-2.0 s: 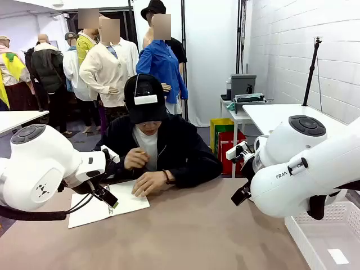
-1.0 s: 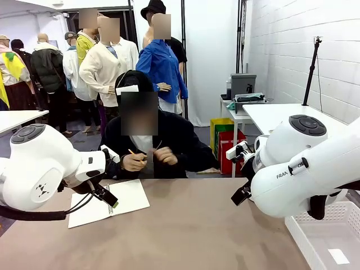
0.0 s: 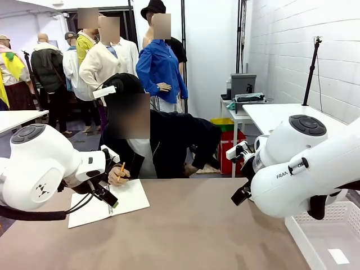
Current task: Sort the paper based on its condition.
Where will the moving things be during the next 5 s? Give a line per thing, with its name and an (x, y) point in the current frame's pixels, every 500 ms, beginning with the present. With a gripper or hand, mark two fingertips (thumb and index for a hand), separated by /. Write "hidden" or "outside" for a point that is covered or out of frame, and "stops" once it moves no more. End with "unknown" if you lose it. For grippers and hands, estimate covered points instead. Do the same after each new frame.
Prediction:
orange pencil: (120, 173) (121, 173) (121, 172) (112, 154) (122, 176) (125, 181) (124, 181) (124, 182) (125, 182) (123, 182) (120, 182)
hand on the left: (125, 174)/(128, 180) (125, 175)/(127, 181) (126, 175)/(127, 181) (118, 157)/(121, 164) (131, 182)/(132, 188) (133, 188)/(134, 194) (133, 188)/(133, 194) (133, 190)/(133, 195) (134, 190)/(133, 195) (132, 189)/(131, 194) (129, 189)/(127, 194)
hand on the right: (185, 168)/(185, 175) (179, 159)/(178, 167) (175, 161)/(175, 170) (156, 173)/(152, 184) (138, 180)/(134, 188) (134, 181)/(129, 188) (134, 181)/(130, 189) (134, 182)/(130, 190) (134, 182)/(130, 190) (133, 182)/(130, 190) (129, 186)/(130, 192)
robot's left gripper: (118, 207)/(102, 195) (124, 202)/(107, 191) (112, 182)/(97, 173) (92, 158)/(80, 150) (80, 140)/(69, 134) (81, 141)/(70, 135) (74, 125)/(63, 121) (62, 106)/(52, 102) (64, 109)/(54, 105) (65, 111)/(55, 107) (63, 113)/(53, 109)
robot's right gripper: (255, 190)/(236, 203) (244, 194)/(225, 207) (240, 173)/(219, 183) (237, 138)/(216, 146) (243, 117)/(222, 124) (242, 118)/(220, 126) (237, 103)/(214, 110) (237, 85)/(213, 91) (239, 86)/(215, 92) stops

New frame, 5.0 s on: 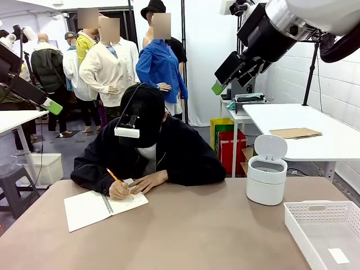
open spiral notebook: (105, 204) (105, 204) (105, 204) (105, 204) (105, 204) (106, 203) (110, 201) (113, 200) stops
orange pencil: (120, 182) (120, 183) (120, 183) (118, 182) (114, 182) (101, 180) (104, 189) (97, 200) (96, 202) stops
white notebook page: (124, 197) (124, 197) (124, 197) (124, 197) (124, 197) (125, 197) (129, 199) (132, 199) (132, 198) (131, 196) (129, 192)
hand on the left: (129, 189)/(127, 194) (129, 190)/(128, 194) (128, 190)/(127, 195) (127, 189)/(126, 195) (122, 188)/(122, 194) (111, 186)/(106, 194) (104, 198)/(91, 209) (96, 210)/(87, 217) (106, 202)/(98, 214) (110, 198)/(103, 213) (110, 197)/(103, 213)
hand on the right: (129, 186)/(130, 192) (129, 186)/(130, 192) (129, 186)/(130, 192) (129, 186)/(130, 192) (129, 185)/(130, 191) (130, 178)/(128, 186) (137, 176)/(133, 190) (119, 197)/(118, 211) (122, 193)/(119, 207) (129, 191)/(125, 201) (139, 188)/(134, 196)
robot's left gripper: (63, 113)/(53, 109) (41, 109)/(31, 104) (32, 106)/(22, 99) stops
robot's right gripper: (240, 85)/(216, 92) (245, 86)/(221, 92) (254, 77)/(228, 84) stops

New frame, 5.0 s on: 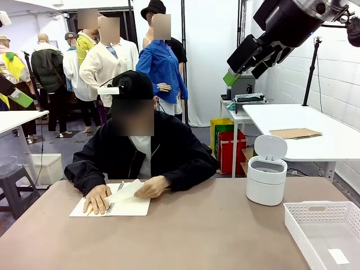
white notebook page: (129, 192) (128, 186) (130, 179) (137, 177) (142, 182) (140, 175) (135, 164) (127, 165) hidden hidden hidden
hand on the left: (110, 197)/(103, 213) (111, 199)/(103, 213) (111, 199)/(102, 214) (111, 199)/(101, 214) (109, 193)/(99, 211) (118, 169)/(114, 188) (131, 151)/(136, 163) (126, 161)/(132, 171) (127, 163)/(136, 177) (108, 159)/(108, 168) (112, 165)/(118, 171)
hand on the right: (139, 188)/(134, 196) (143, 181)/(136, 190) (147, 177)/(139, 184) (152, 178)/(143, 184) (151, 182)/(147, 188) (147, 173)/(144, 177) (142, 156)/(134, 156) (133, 155)/(126, 149) (139, 152)/(131, 155) (162, 159)/(166, 165) (183, 176)/(185, 184)

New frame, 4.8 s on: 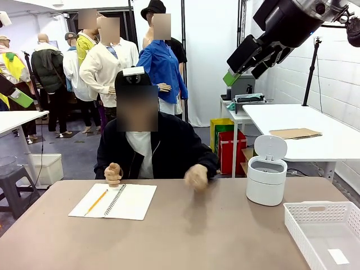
open spiral notebook: (115, 201) (115, 201) (115, 201) (113, 202) (108, 203) (102, 203) stops
orange pencil: (96, 203) (96, 203) (96, 203) (94, 203) (94, 183) (107, 185) (115, 191) (116, 189) (119, 190) stops
white notebook page: (133, 202) (133, 202) (133, 202) (131, 202) (127, 201) (122, 200) stops
hand on the left: (112, 164)/(119, 171) (111, 166)/(118, 171) (112, 168)/(120, 174) (103, 190)/(95, 194) (100, 179)/(89, 185) (109, 181)/(111, 190) (118, 190)/(125, 198) (121, 189)/(127, 197) (124, 189)/(128, 197) stops
hand on the right: (187, 175)/(190, 184) (178, 176)/(178, 183) (159, 183)/(157, 195) (150, 188)/(145, 199) (144, 187)/(137, 200) (141, 187)/(135, 200) (139, 189)/(135, 198) (138, 190)/(135, 197) (136, 192)/(135, 199) stops
robot's right gripper: (254, 77)/(227, 82) (254, 77)/(227, 82) (254, 77)/(227, 82) (254, 77)/(227, 82) (254, 77)/(227, 82) (254, 77)/(227, 82) (254, 77)/(227, 82) (262, 109)/(235, 111) (256, 147)/(229, 150) (250, 155)/(224, 158) (250, 158)/(225, 161)

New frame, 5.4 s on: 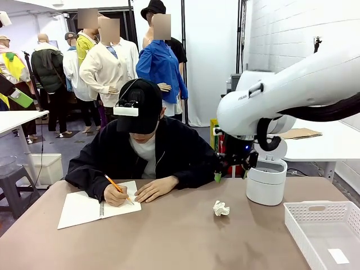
orange pencil: (119, 190) (119, 190) (118, 190) (116, 190) (116, 190) (116, 190) (114, 190) (113, 190) (111, 190) (108, 189) (101, 186)
white notebook page: (221, 209) (221, 209) (221, 209) (221, 209) (221, 209) (221, 209) (220, 209) (219, 204) (223, 170) (239, 142) (254, 137)
hand on the left: (125, 190)/(128, 197) (125, 190)/(128, 197) (124, 190)/(126, 197) (123, 190)/(124, 198) (122, 190)/(124, 198) (122, 190)/(123, 198) (121, 191)/(122, 198) (119, 191)/(120, 198) (117, 191)/(117, 199) (115, 191)/(114, 198) (107, 187)/(105, 194)
robot's right gripper: (242, 178)/(218, 181) (239, 195)/(216, 198) (231, 204)/(210, 208) (229, 210)/(207, 214) (228, 209)/(207, 213) (228, 210)/(207, 214) (223, 212)/(212, 214) (219, 210)/(214, 211) (219, 170)/(213, 171) (236, 143)/(231, 144) (262, 133)/(257, 135)

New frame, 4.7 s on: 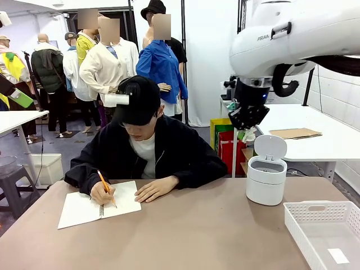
orange pencil: (107, 189) (97, 185) (87, 180) (83, 202) (87, 203) stops
white notebook page: (249, 134) (258, 138) (268, 141) (273, 145) (271, 164) hidden hidden hidden hidden hidden hidden
white notebook page: (120, 200) (120, 200) (120, 200) (119, 200) (120, 200) (120, 200) (119, 198) (119, 196) (117, 192) (122, 180) (137, 167)
hand on the left: (113, 190)/(112, 197) (103, 185)/(101, 192) (93, 179)/(90, 186) (85, 206)/(78, 213) (87, 202)/(81, 212) (88, 199)/(84, 211) (95, 199)/(90, 212) (98, 199)/(94, 213) stops
hand on the right: (135, 194)/(135, 201) (135, 194)/(135, 201) (135, 194)/(135, 201) (136, 199)/(137, 205) (123, 197)/(130, 212) (121, 197)/(129, 213) (126, 194)/(127, 205) (125, 185)/(125, 195) (126, 186)/(128, 191) (133, 175)/(127, 184) (148, 164)/(142, 170)
robot's right gripper: (246, 137)/(241, 138) (268, 135)/(264, 136) (268, 143)/(263, 144) (270, 147)/(265, 148) (273, 145)/(262, 148) (277, 142)/(258, 149) (278, 141)/(257, 148) (278, 141)/(257, 148) (266, 136)/(246, 144) (236, 128)/(220, 135) (219, 108)/(204, 115)

